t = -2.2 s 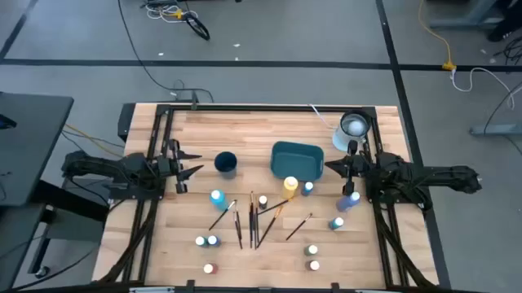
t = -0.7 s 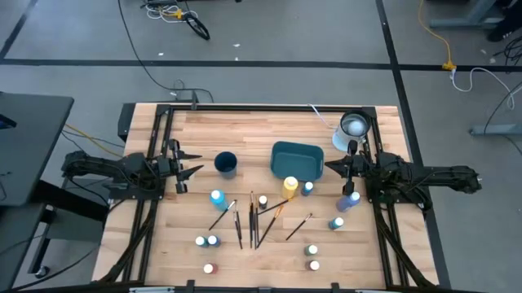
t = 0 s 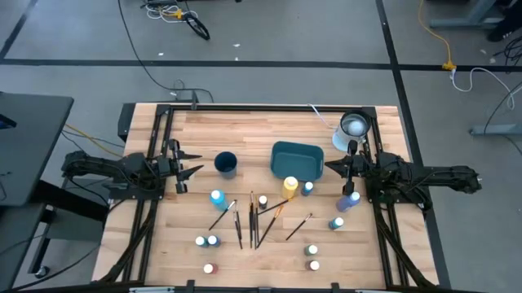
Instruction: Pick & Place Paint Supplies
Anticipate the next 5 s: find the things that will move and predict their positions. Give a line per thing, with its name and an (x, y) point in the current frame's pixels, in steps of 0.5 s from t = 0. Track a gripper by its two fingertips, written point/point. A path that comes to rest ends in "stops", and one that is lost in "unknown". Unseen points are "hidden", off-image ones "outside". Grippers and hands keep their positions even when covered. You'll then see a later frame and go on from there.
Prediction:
robot's right gripper: (324, 164)/(325, 163) (324, 164)/(325, 163) (324, 164)/(325, 163) (324, 164)/(325, 163) (325, 163)/(325, 163) (331, 151)/(332, 151) (337, 176)/(337, 175) (347, 196)/(342, 187) (344, 208)/(336, 198) (342, 208)/(335, 200) (331, 199)/(328, 194)

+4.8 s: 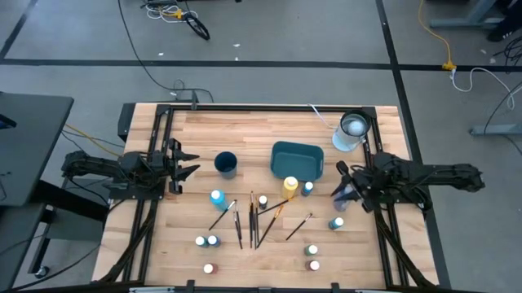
large purple paint bottle: (345, 199) (342, 198) (336, 194) (329, 157) (321, 154) (313, 155) stops
robot's left gripper: (200, 157)/(201, 166) (200, 157)/(201, 166) (200, 157)/(201, 166) (200, 156)/(201, 165) (191, 148)/(192, 157) (204, 139)/(207, 148) (215, 144)/(218, 153) (215, 144)/(218, 153) (215, 144)/(218, 153) (217, 149)/(219, 158) (217, 150)/(219, 158)
robot's right gripper: (333, 200)/(330, 195) (331, 199)/(328, 195) (336, 193)/(334, 188) (340, 144)/(340, 140) (322, 136)/(324, 133) (302, 134)/(305, 132) (299, 137)/(301, 135) (299, 135)/(302, 132) (297, 136)/(303, 130) (287, 152)/(290, 142) (285, 185)/(284, 174)

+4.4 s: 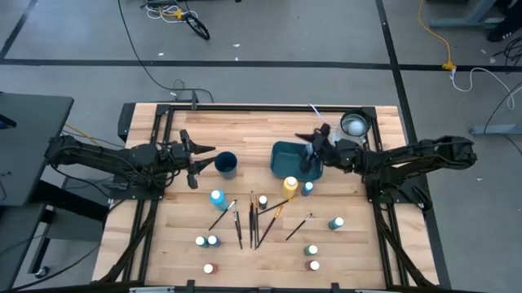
large yellow paint bottle: (290, 188) (290, 188) (290, 188) (289, 190) (290, 173) (292, 158) (294, 154) stops
robot's left gripper: (217, 149)/(218, 158) (217, 150)/(219, 158) (217, 152)/(219, 160) (218, 152)/(219, 161) (218, 152)/(219, 161) (218, 153)/(219, 162) (218, 154)/(219, 162) (218, 155)/(219, 164) (218, 155)/(219, 164) (220, 170)/(219, 180) (229, 190)/(223, 203)
robot's right gripper: (289, 145)/(294, 136) (281, 179)/(282, 168) (289, 188)/(288, 178) (289, 187)/(290, 180) (288, 169)/(289, 163) (295, 155)/(297, 149) (294, 153)/(296, 146) (294, 150)/(298, 141) (295, 148)/(300, 136) (276, 161)/(277, 147) (271, 173)/(271, 160)

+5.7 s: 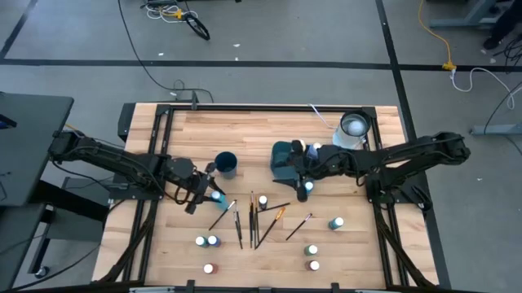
large turquoise paint bottle: (219, 200) (243, 180) (270, 160) (281, 153) stops
small blue paint bottle: (307, 189) (307, 189) (307, 189) (307, 189) (307, 189) (307, 189) (307, 189) (307, 189) (307, 188) (307, 184) (307, 175)
robot's left gripper: (226, 193)/(223, 200) (238, 170)/(237, 178) (274, 147)/(275, 155) (286, 137)/(289, 142) (287, 136)/(290, 143) (290, 130)/(293, 141) (279, 138)/(280, 151) (278, 151)/(278, 164) stops
robot's right gripper: (273, 181)/(272, 167) (295, 175)/(296, 163) (302, 175)/(303, 163) (310, 170)/(311, 157) (310, 170)/(311, 158) (309, 170)/(311, 158) (305, 188)/(305, 176) (307, 189)/(308, 178) (308, 190)/(308, 179) (306, 189)/(306, 183) (309, 175)/(310, 169)

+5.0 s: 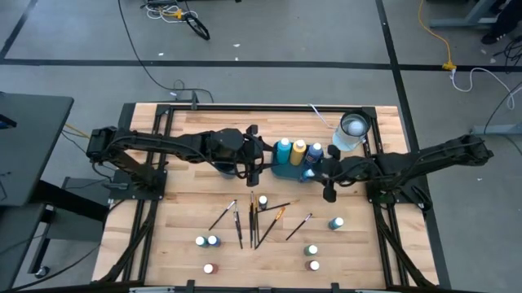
small blue paint bottle: (307, 176) (316, 168) (316, 167) stops
small black paint bottle: (263, 203) (263, 203) (263, 203) (263, 203) (263, 203) (263, 203) (263, 203) (263, 203) (263, 203) (264, 202) (280, 177)
robot's left gripper: (277, 150)/(278, 163) (277, 148)/(278, 162) (277, 148)/(278, 162) (277, 148)/(278, 162) (275, 163)/(273, 176) (268, 187)/(266, 199) (264, 190)/(264, 202) (264, 193)/(264, 204) (266, 195)/(266, 207) (270, 197)/(270, 203) (286, 164)/(288, 171)
robot's right gripper: (308, 176)/(309, 169) (317, 169)/(319, 163) (316, 167)/(318, 160) (315, 167)/(319, 159) (309, 173)/(311, 164) (304, 175)/(305, 165) stops

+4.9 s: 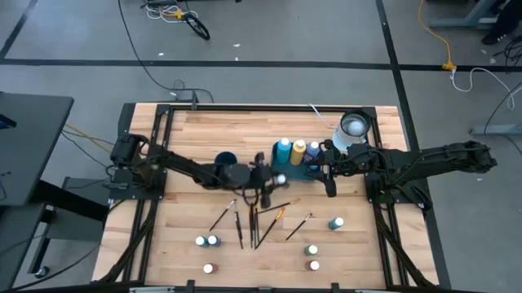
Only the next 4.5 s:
small black paint bottle: (281, 181) (276, 160) stops
robot's left gripper: (286, 173)/(287, 180) (279, 154)/(282, 160) (279, 154)/(282, 159) (278, 152)/(283, 161) (282, 150)/(285, 161) (266, 154)/(269, 167) (263, 160)/(265, 173) stops
robot's right gripper: (304, 174)/(304, 164) (304, 174)/(304, 164) (303, 174)/(303, 165) (303, 175)/(303, 165) (304, 185)/(302, 176) (306, 214)/(299, 204) (311, 235)/(303, 225) (336, 227)/(333, 217) (338, 227)/(334, 217) (335, 229)/(333, 223)

